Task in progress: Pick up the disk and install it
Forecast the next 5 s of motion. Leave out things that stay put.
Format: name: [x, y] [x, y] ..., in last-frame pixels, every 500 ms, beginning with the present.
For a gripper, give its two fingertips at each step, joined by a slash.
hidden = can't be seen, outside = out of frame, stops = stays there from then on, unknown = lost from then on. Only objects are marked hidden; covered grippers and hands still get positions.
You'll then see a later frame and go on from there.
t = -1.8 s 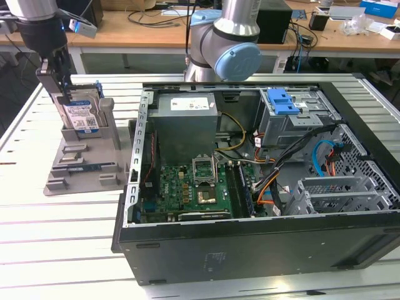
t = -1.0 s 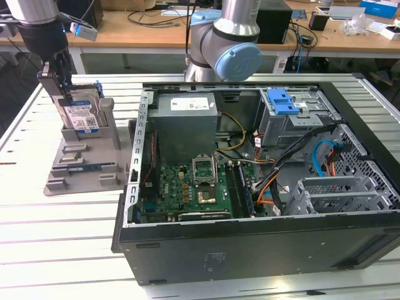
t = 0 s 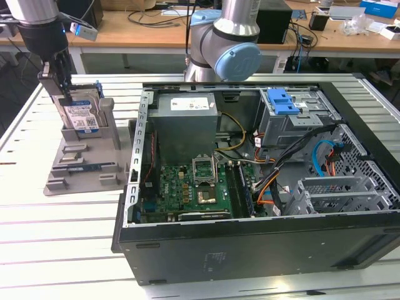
hard disk in blue caddy: [82, 112] [80, 107] [78, 102] [75, 97] [73, 91] [70, 83] [66, 72] [62, 62] [58, 51] [53, 38] [49, 27]
black robot gripper: [66, 106]/[68, 100] [64, 100]/[66, 94] [62, 94]/[64, 89] [60, 89]/[62, 83] [57, 82]/[59, 77] [53, 73]/[56, 68] [48, 61]/[51, 56] [44, 50]/[46, 45] [39, 37]/[42, 32] [33, 22]/[36, 18] [28, 9]/[31, 5]

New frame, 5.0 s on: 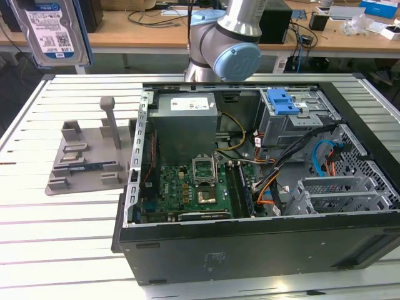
hard disk in blue caddy: [49, 27] [46, 17] [46, 11] [51, 12] [69, 13] [90, 13] [107, 13] [124, 13] [142, 13] [155, 13] [164, 13]

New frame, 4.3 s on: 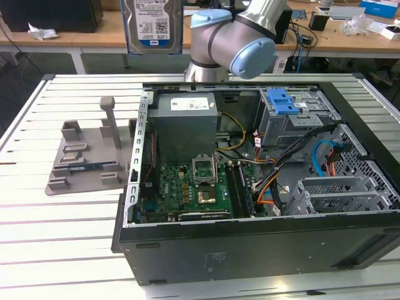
hard disk in blue caddy: [152, 13] [161, 13] [170, 13] [179, 13] [186, 14] [186, 15] [186, 16] [186, 17] [187, 18] [187, 20] [188, 23]

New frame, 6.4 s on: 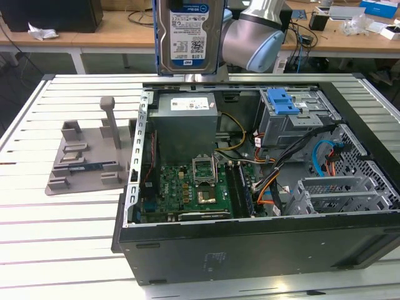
hard disk in blue caddy: [189, 31] [190, 33] [190, 35] [191, 36] [192, 39] [192, 41] [193, 43] [194, 46] [194, 47] [195, 50] [195, 51]
black robot gripper: [176, 9]/[176, 3] [176, 11]/[177, 5] [176, 13]/[177, 7] [177, 15]/[177, 9] [177, 18]/[178, 11] [178, 21]/[179, 14] [178, 22]/[179, 16] [179, 25]/[180, 18] [179, 27]/[180, 20] [180, 29]/[181, 22] [180, 31]/[181, 24]

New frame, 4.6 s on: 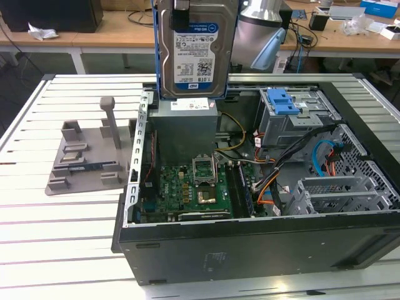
hard disk in blue caddy: [195, 50] [195, 51] [196, 53] [197, 55] [197, 57] [198, 58] [198, 58] [201, 58] [206, 59] [215, 60] [223, 62]
black robot gripper: [180, 29]/[181, 22] [180, 31]/[181, 24] [181, 34]/[181, 26] [181, 36]/[182, 28] [181, 38]/[182, 30] [181, 39]/[182, 31] [181, 39]/[182, 31] [185, 40]/[185, 32] [190, 41]/[190, 33] [200, 43]/[200, 35] [209, 45]/[209, 37]

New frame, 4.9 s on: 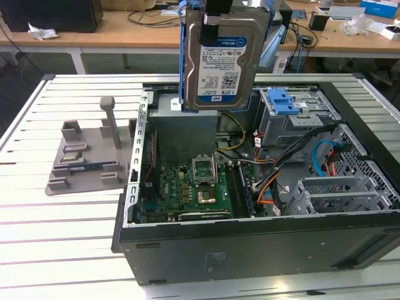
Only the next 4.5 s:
hard disk in blue caddy: [222, 61] [227, 66] [234, 72] [244, 79] [253, 85] [262, 92] [271, 100] [281, 110] [291, 120] [300, 130]
black robot gripper: [208, 44]/[208, 36] [214, 50]/[214, 41] [221, 56]/[221, 47] [231, 63]/[230, 54] [241, 70]/[240, 61] [251, 78]/[249, 67] [261, 88]/[259, 77] [271, 99]/[269, 87] [281, 111]/[278, 98] [292, 122]/[288, 109]

